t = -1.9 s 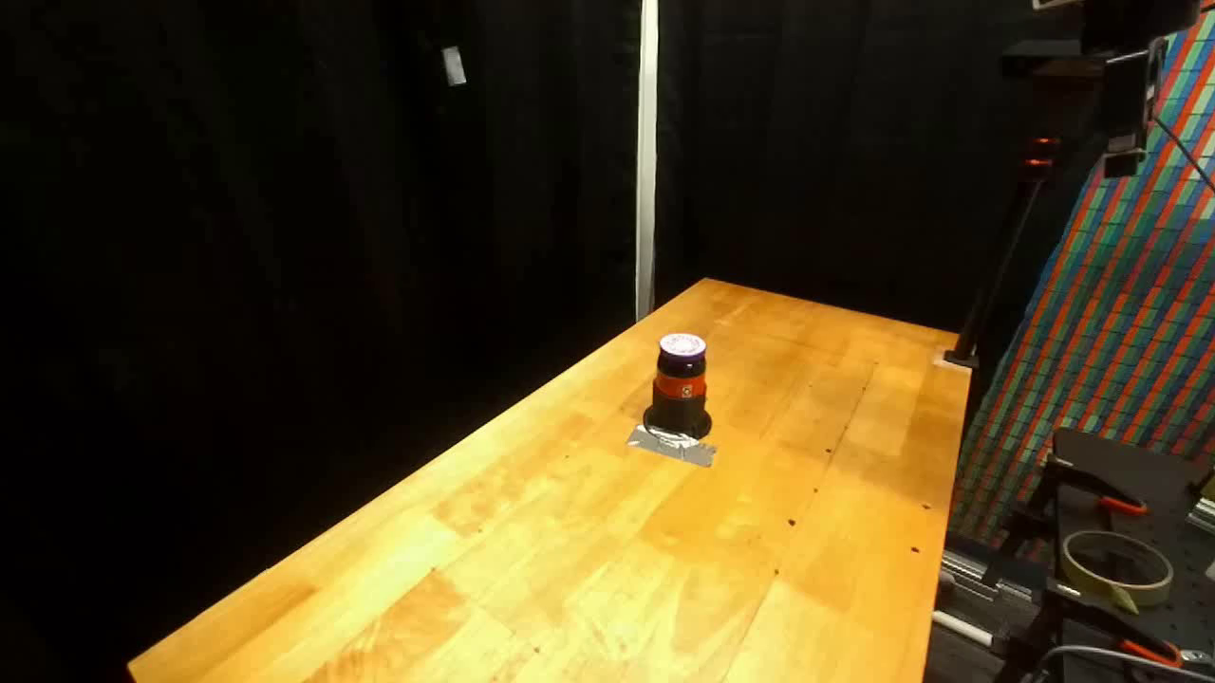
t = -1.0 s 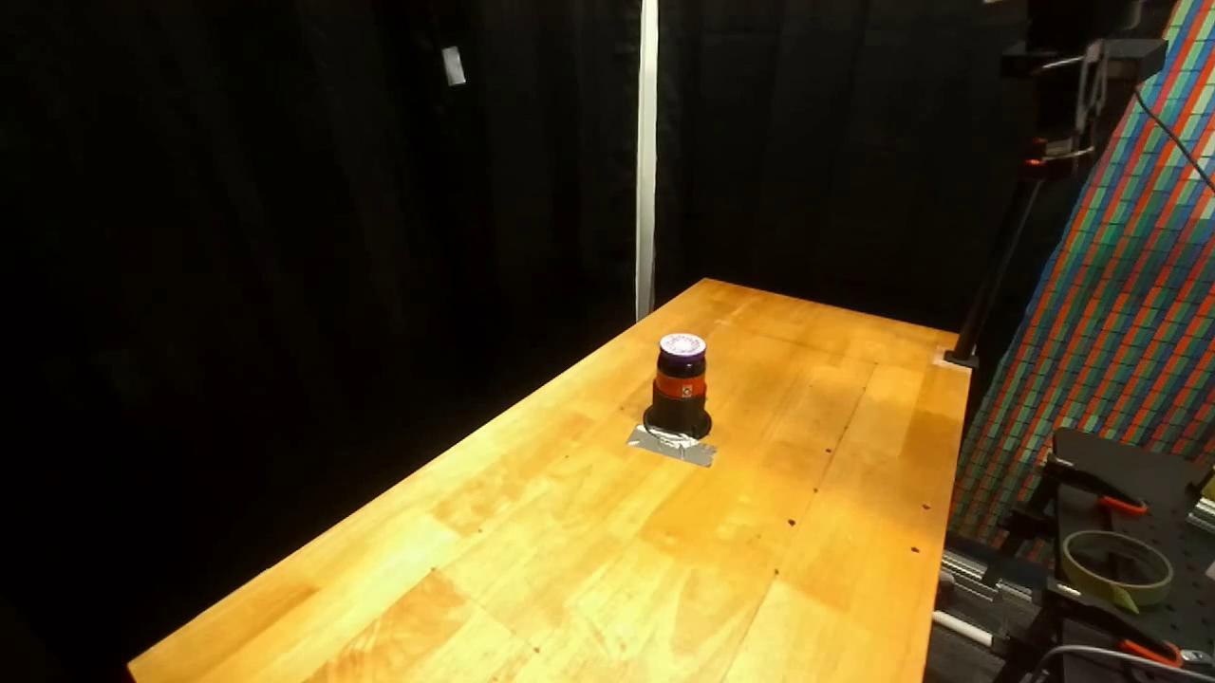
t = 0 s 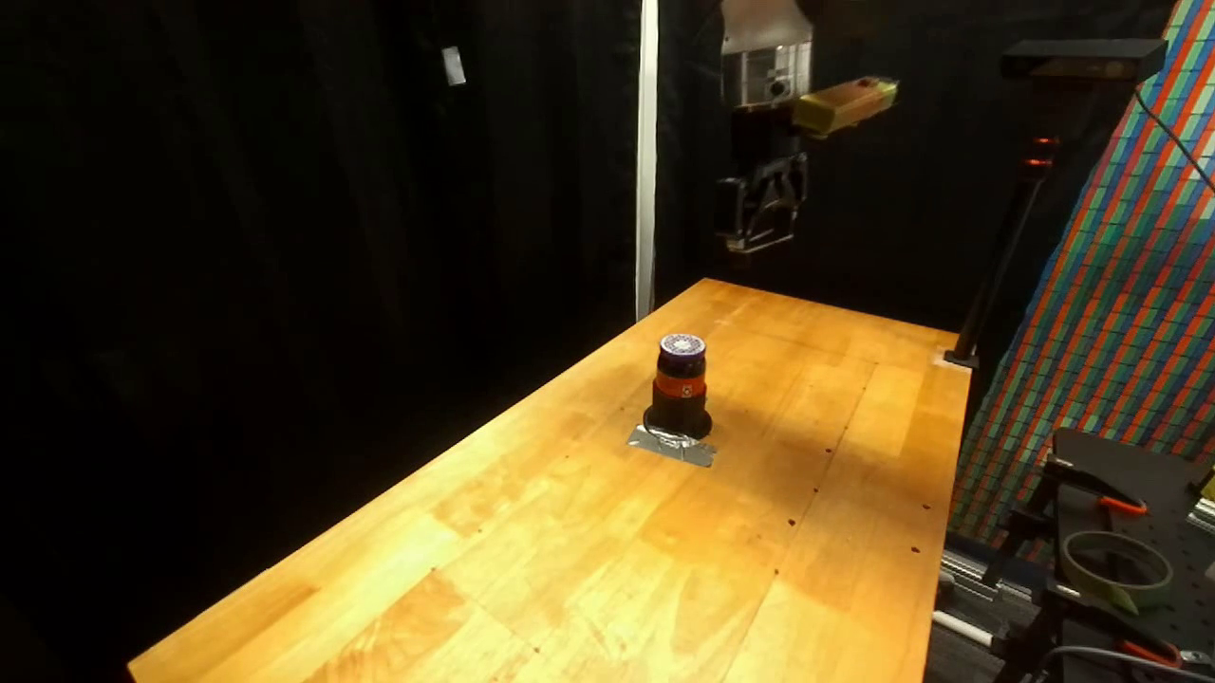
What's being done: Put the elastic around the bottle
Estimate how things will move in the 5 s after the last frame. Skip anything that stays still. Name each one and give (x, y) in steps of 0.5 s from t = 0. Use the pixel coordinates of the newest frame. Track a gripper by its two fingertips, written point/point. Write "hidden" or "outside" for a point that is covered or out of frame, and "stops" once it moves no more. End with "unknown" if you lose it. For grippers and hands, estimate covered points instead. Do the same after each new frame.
thin elastic band: (761, 241) (709, 292) (682, 316) (664, 331) (673, 338) (685, 341) (679, 343) (676, 347) stops
gripper: (783, 239)/(745, 263) (724, 290)/(685, 313) (701, 316)/(662, 339) (685, 330)/(645, 352) (693, 337)/(653, 360) (708, 339)/(669, 363) (696, 339)/(658, 361) (697, 344)/(659, 366) stops

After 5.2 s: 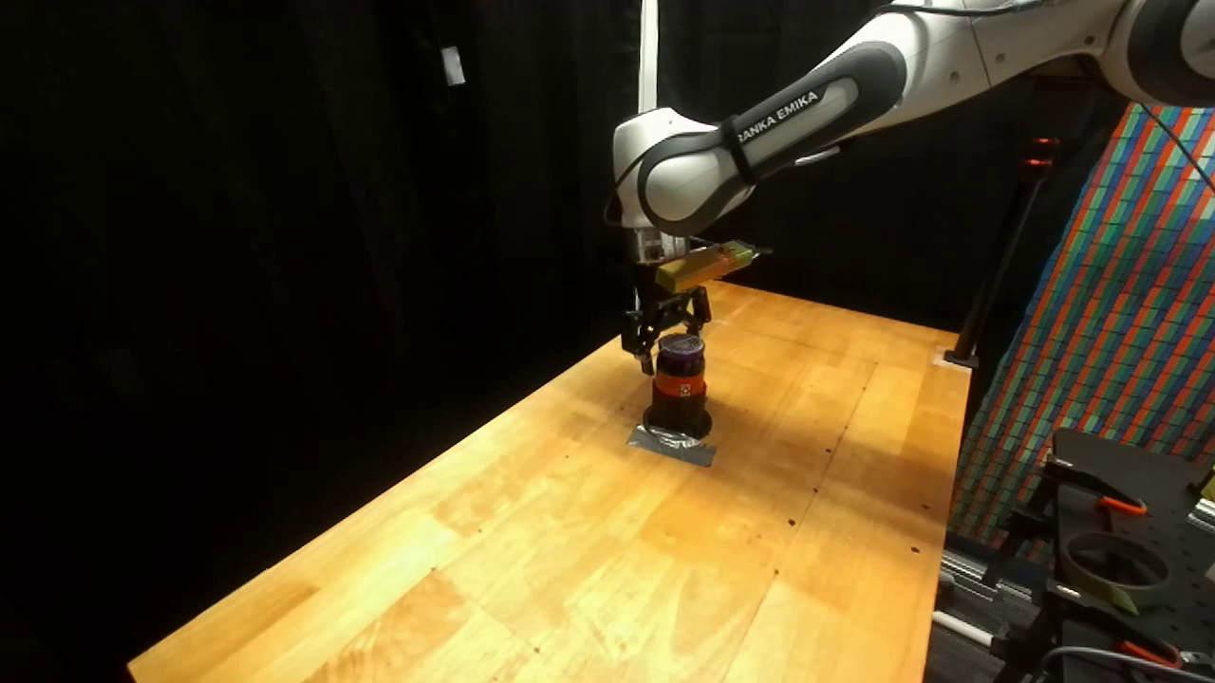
thin elastic band: (668, 353) (668, 351) (668, 349) (672, 351) (687, 351) (705, 358) (707, 362) (708, 364) (703, 363) stops
gripper: (694, 351)/(651, 372) (695, 351)/(652, 372) (693, 349)/(650, 369) (698, 350)/(655, 371) (711, 344)/(667, 364) (748, 359)/(707, 383) (753, 372)/(719, 391) (754, 385)/(744, 390) (742, 389)/(739, 390) (721, 372)/(718, 372) (724, 367)/(722, 368)

